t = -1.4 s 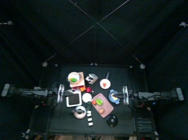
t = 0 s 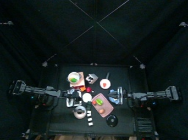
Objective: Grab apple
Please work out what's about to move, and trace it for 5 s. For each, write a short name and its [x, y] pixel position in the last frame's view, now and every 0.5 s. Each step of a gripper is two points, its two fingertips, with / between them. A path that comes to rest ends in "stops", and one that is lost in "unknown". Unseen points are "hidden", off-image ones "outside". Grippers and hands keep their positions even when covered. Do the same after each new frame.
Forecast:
robot's left gripper: [82, 100]/[82, 100] [86, 97]/[85, 103] [90, 93]/[89, 100] [90, 89]/[89, 96] [90, 88]/[89, 94] [90, 88]/[89, 94] [90, 87]/[89, 93] [90, 87]/[89, 93] [90, 88]/[90, 94] [92, 87]/[91, 93] [93, 87]/[92, 93]

